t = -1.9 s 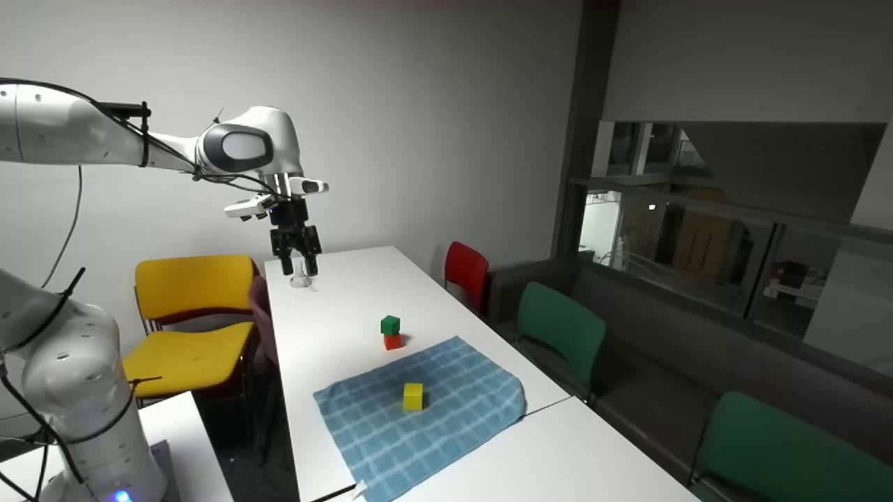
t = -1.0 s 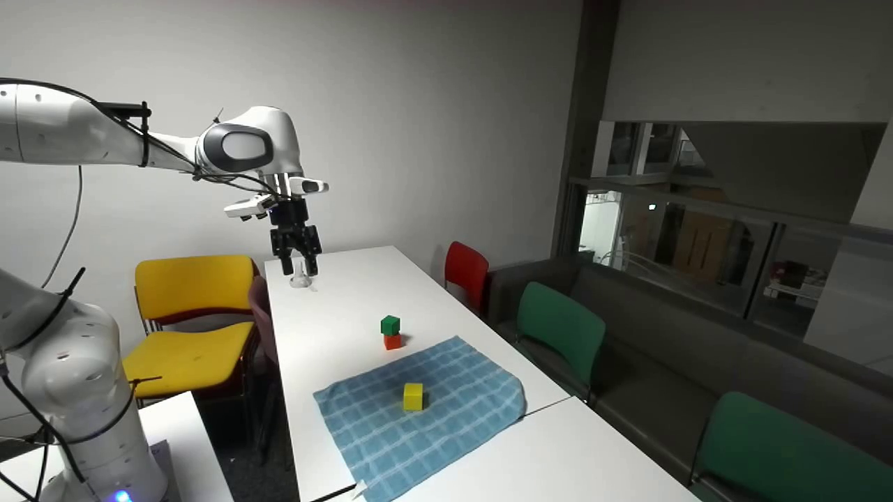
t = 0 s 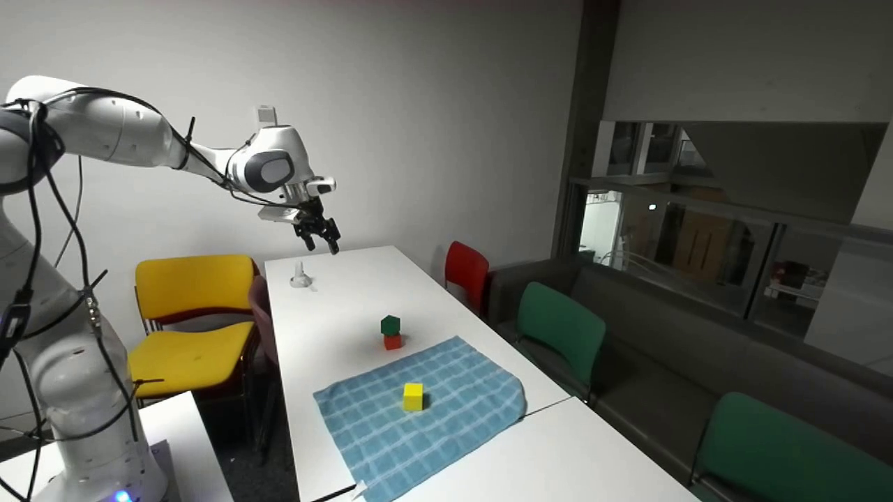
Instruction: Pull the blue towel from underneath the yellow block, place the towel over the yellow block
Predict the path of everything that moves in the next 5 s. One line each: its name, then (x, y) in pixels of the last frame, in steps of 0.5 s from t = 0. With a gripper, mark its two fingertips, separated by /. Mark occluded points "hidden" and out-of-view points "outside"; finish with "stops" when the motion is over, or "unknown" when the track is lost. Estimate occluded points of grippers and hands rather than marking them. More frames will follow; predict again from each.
gripper: (336, 254)/(314, 250) (344, 280)/(324, 272) (357, 295)/(335, 284) (359, 296)/(336, 286) (357, 299)/(335, 288) (339, 328)/(318, 311) (317, 358)/(295, 339) (319, 380)/(288, 367) (328, 384)/(296, 374) stops

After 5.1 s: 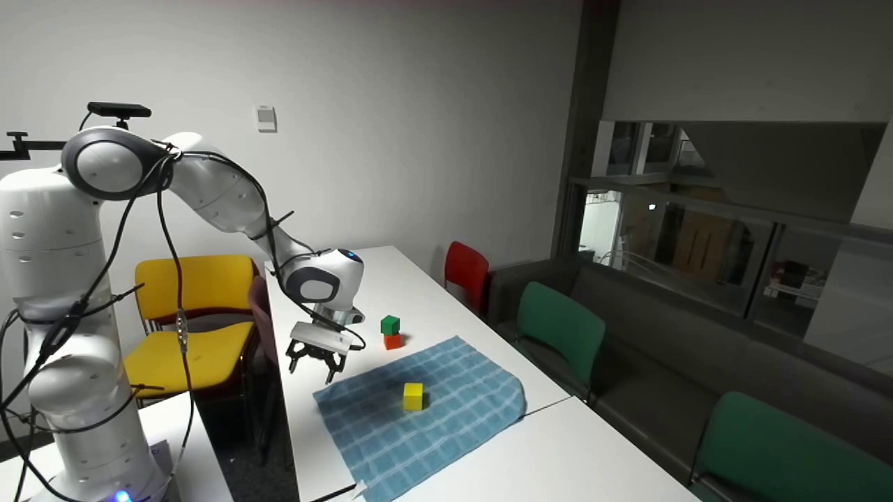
gripper: (327, 383)/(295, 373) (330, 383)/(297, 376) (347, 384)/(314, 384) (349, 399)/(316, 400) (353, 404)/(322, 405) (351, 395)/(321, 395) (353, 399)/(323, 399) (351, 401)/(331, 401) (344, 402)/(341, 402) (350, 397)/(348, 397) (356, 379)/(354, 379)

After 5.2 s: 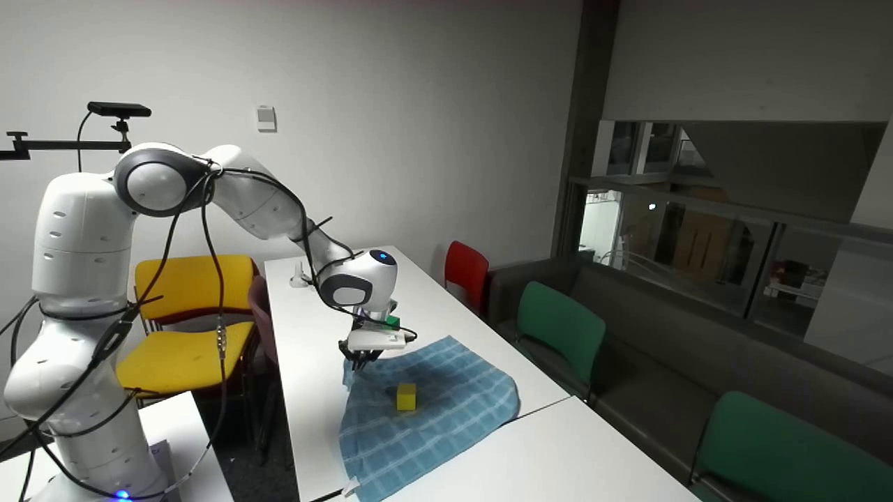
blue checked towel: (421, 411) (420, 412) (419, 413) (417, 413) (410, 408) (398, 402) (386, 400) (386, 399) (387, 393) (389, 386) (390, 378)
yellow block: (406, 397) (412, 399) (417, 400) (423, 402) (429, 403) (427, 406) (414, 409) (410, 410) (415, 408) (425, 405) (433, 401)
gripper: (358, 372)/(356, 372) (362, 364)/(360, 364) (368, 359)/(366, 360) (373, 356)/(371, 356) (370, 346)/(368, 346) (354, 324)/(351, 325) (349, 315)/(346, 316) (355, 315)/(353, 316) (372, 310)/(369, 311) (375, 296)/(373, 297) (375, 282)/(372, 283)

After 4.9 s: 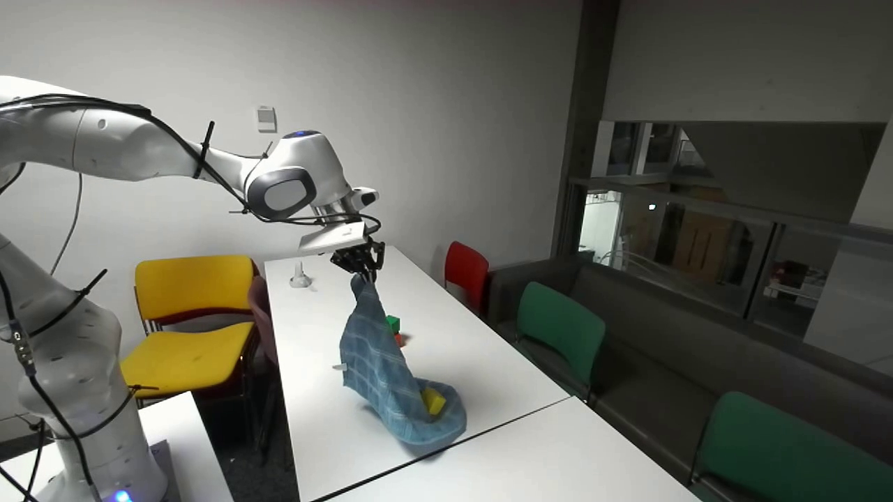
blue checked towel: (391, 379) (386, 370) (381, 360) (376, 351) (371, 348) stops
gripper: (375, 284)/(373, 284) (371, 270)/(368, 271) (368, 264)/(366, 265) (366, 257)/(364, 257) (364, 250)/(362, 250) (359, 258)/(357, 259) (359, 258)/(357, 258) (359, 258)/(357, 258) (359, 258)/(357, 259) (363, 253)/(361, 254) (367, 236)/(365, 238)

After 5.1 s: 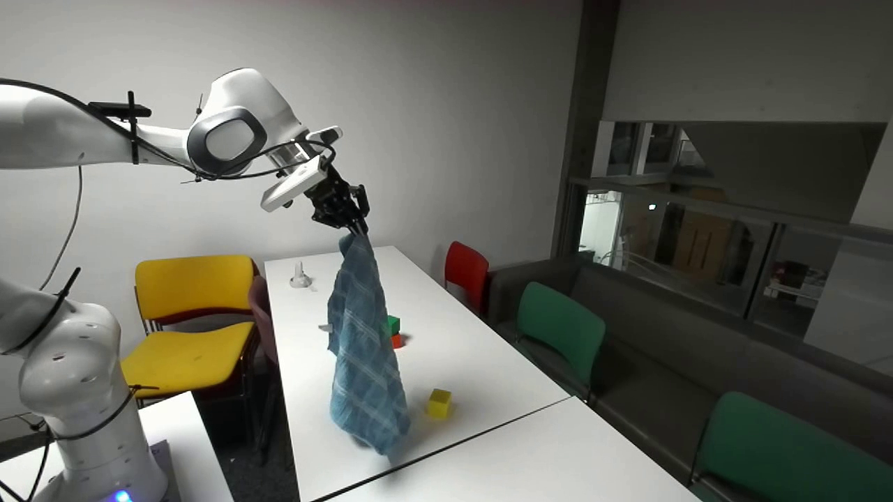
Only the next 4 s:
blue checked towel: (366, 351) (375, 359) (385, 367) (384, 382) (384, 397) (394, 408) (405, 418) stops
gripper: (368, 236)/(366, 237) (376, 236)/(374, 237) (386, 258)/(384, 259) (391, 276)/(389, 277) (400, 290)/(398, 290) (409, 301)/(407, 302) (426, 290)/(407, 294) (438, 273)/(404, 282) (433, 241)/(400, 252)

